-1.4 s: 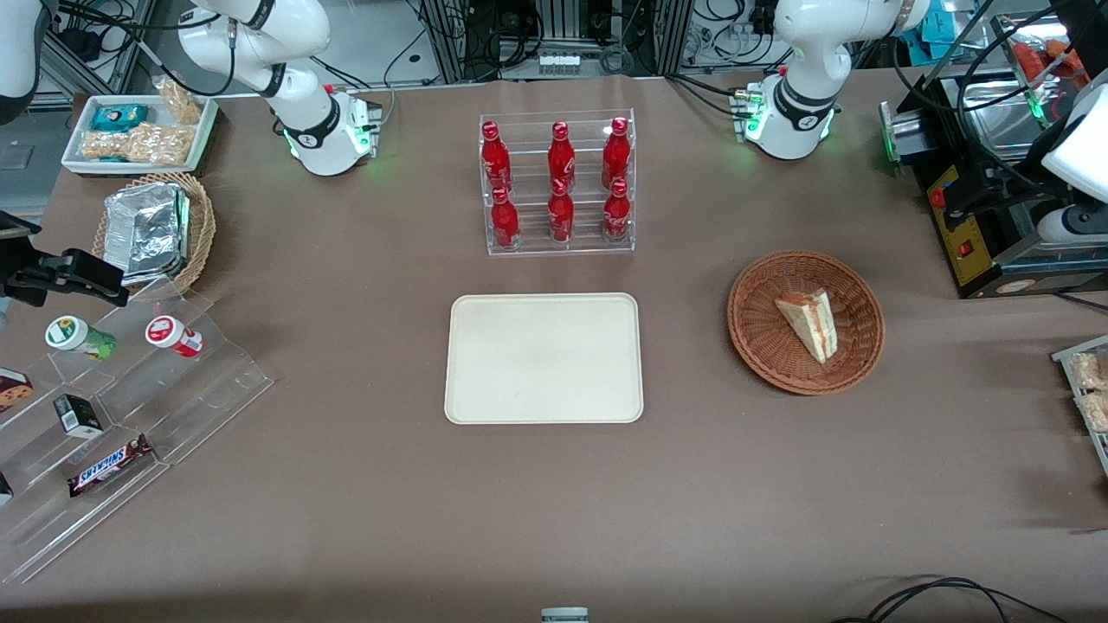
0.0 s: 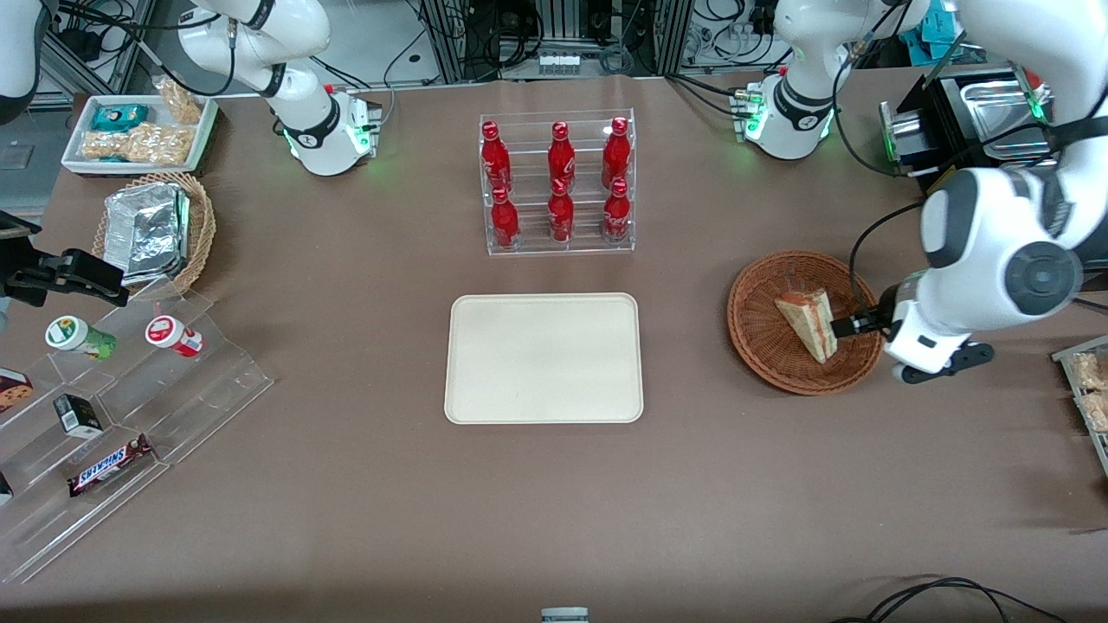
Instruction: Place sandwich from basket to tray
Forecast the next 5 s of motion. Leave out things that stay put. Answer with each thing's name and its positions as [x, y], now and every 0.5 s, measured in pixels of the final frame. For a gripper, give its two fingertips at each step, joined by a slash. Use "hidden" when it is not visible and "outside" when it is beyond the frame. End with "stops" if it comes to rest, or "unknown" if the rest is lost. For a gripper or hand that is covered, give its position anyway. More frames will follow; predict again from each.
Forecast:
wedge sandwich: [809, 324] [809, 324] [809, 324] [809, 324] [788, 336] [628, 349] [563, 365] [552, 362] stops
gripper: [839, 328]/[889, 311] [813, 332]/[853, 308] [798, 328]/[837, 305] [802, 317]/[819, 307] [795, 318]/[804, 315] [619, 318]/[627, 318] [562, 349]/[569, 349] [535, 349]/[566, 349] [556, 381]/[608, 373] [720, 364]/[780, 344] [903, 268]/[976, 254]

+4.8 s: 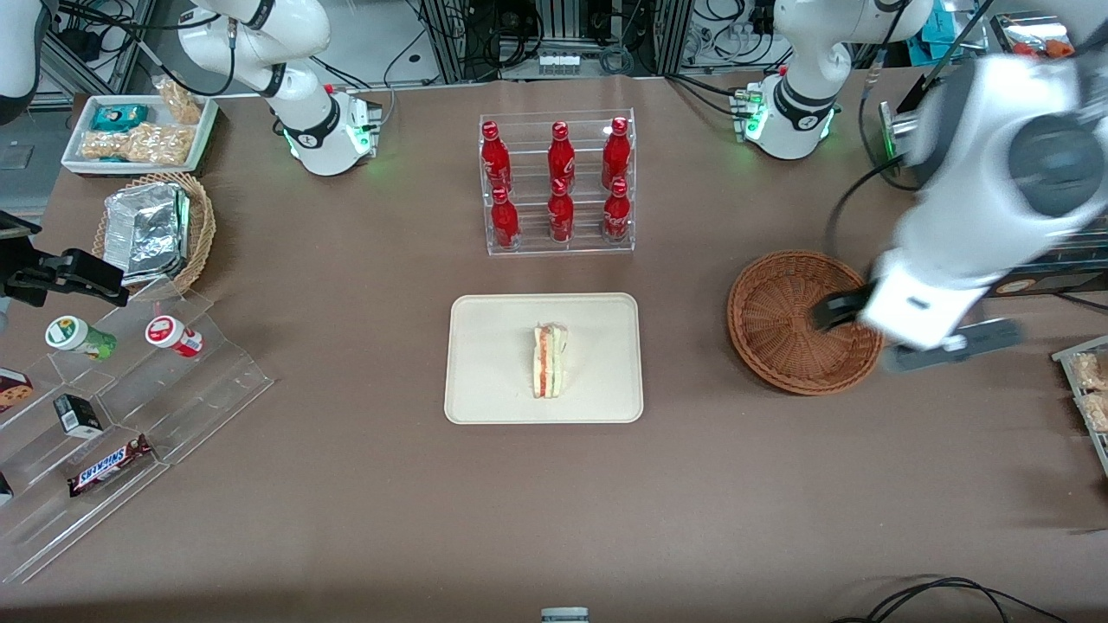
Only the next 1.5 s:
gripper: [826, 326]/[893, 308] [937, 212]/[1013, 198] [910, 206]/[982, 196] [916, 211]/[988, 201]

